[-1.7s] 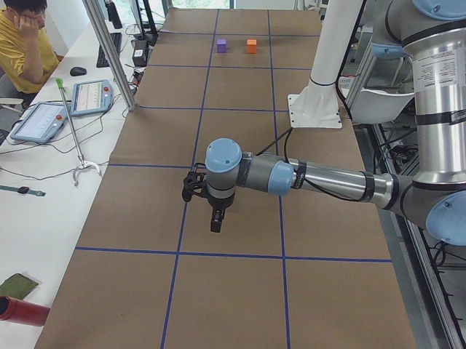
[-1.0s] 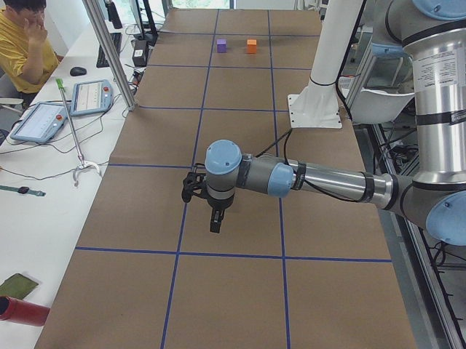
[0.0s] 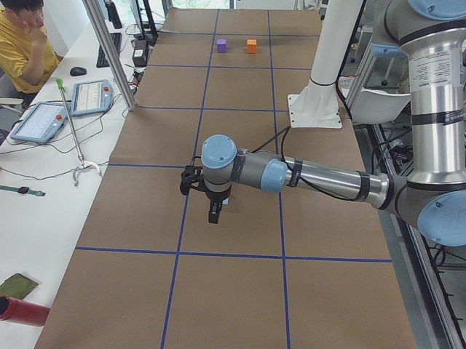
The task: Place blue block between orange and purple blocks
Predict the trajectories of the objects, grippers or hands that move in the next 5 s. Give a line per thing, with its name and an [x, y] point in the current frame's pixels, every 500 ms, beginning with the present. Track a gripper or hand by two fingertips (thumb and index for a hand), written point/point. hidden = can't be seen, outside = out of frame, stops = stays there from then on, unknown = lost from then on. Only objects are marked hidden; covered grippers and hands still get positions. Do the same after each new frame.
light blue block: [221, 194] [221, 194] [221, 194] [221, 194] [221, 194] [221, 194] [220, 193] [220, 191] [221, 178] [224, 136] [229, 110]
person's hand: [24, 23]/[28, 17] [29, 20]/[33, 13] [34, 17]/[37, 8] [37, 15]/[41, 5] [39, 15]/[40, 6] [40, 16]/[39, 6] [35, 17]/[34, 8] [27, 19]/[26, 10] [21, 20]/[20, 12] stops
robot's left gripper: [215, 220]/[220, 196] [214, 198]/[218, 177] [210, 193]/[213, 175] [212, 196]/[214, 179] [219, 197]/[222, 180] [223, 198]/[226, 181] [223, 199]/[226, 182] [223, 200]/[226, 184] [222, 188]/[224, 179] [221, 143]/[223, 134] [237, 101]/[237, 94]
robot's right gripper: [240, 1]/outside [240, 2]/outside [241, 3]/outside [241, 3]/[242, 0] [240, 4]/[241, 1] [240, 5]/[241, 2] [241, 6]/[241, 2] [241, 6]/[241, 3] [241, 7]/[242, 3] [240, 7]/[240, 4] [238, 9]/[237, 6]

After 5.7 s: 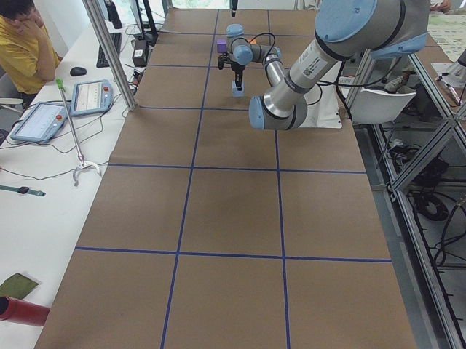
light blue block: [237, 89] [236, 91] [234, 92] [234, 92] [234, 92] hidden hidden hidden hidden hidden [228, 56]
robot's left gripper: [240, 90]/[241, 85] [238, 92]/[239, 87] [236, 93]/[238, 85] [228, 90]/[230, 79] [219, 112]/[219, 98] [218, 120]/[218, 106] stops
robot's right gripper: [234, 18]/[233, 16] [226, 27]/[228, 26] [224, 44]/[227, 42] [226, 61]/[230, 58] [231, 78]/[237, 73] [231, 90]/[237, 83] [231, 90]/[237, 84] [232, 92]/[237, 85] [232, 94]/[238, 87] [230, 85]/[234, 82] [226, 62]/[229, 59]

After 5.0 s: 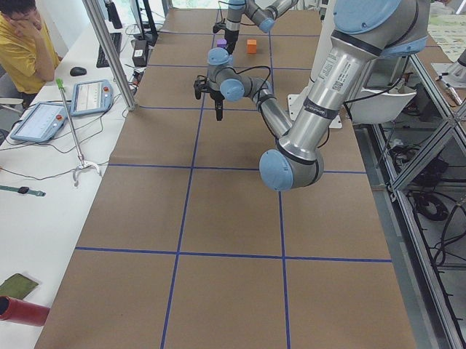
light blue block: [228, 57] [231, 47] [233, 42] [235, 42] [237, 43] stops
person's hand: [20, 26]/[18, 19] [20, 26]/[19, 18] [21, 25]/[19, 18] [21, 25]/[19, 19] [22, 25]/[20, 19] [27, 23]/[26, 17] [36, 20]/[36, 12] stops
robot's left gripper: [219, 120]/[218, 106] [219, 120]/[218, 106] [219, 119]/[219, 105] [220, 118]/[219, 104] [219, 119]/[219, 104] [219, 118]/[219, 104] [220, 118]/[219, 104] [220, 118]/[219, 103] [220, 117]/[219, 102] [220, 116]/[219, 101] [215, 136]/[218, 120]
robot's right gripper: [226, 63]/[229, 60] [229, 47]/[231, 43] [235, 43]/[237, 39] [237, 44]/[238, 40] [238, 45]/[239, 40] [238, 45]/[240, 41] [237, 46]/[239, 42] [237, 46]/[239, 40] [236, 44]/[239, 37] [232, 30]/[235, 24] [228, 17]/[230, 11]

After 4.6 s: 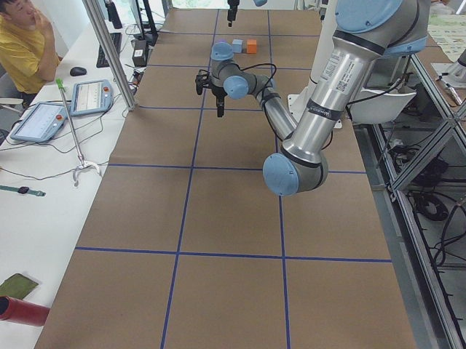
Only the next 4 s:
person's hand: [35, 21]/[34, 10] [38, 21]/[36, 13] [50, 21]/[51, 15] [60, 20]/[63, 16] [59, 21]/[63, 17] [55, 21]/[59, 17] [44, 21]/[48, 17] [43, 24]/[48, 21] [42, 27]/[48, 24]
robot's left gripper: [220, 117]/[220, 102] [214, 140]/[217, 124] [198, 183]/[207, 165] [199, 224]/[208, 201] [203, 237]/[211, 212] [203, 236]/[211, 211] [199, 232]/[208, 208] [199, 230]/[208, 206] [197, 228]/[207, 205]
robot's right gripper: [231, 28]/[234, 22] [228, 16]/[230, 10] [230, 12]/[232, 6] stops

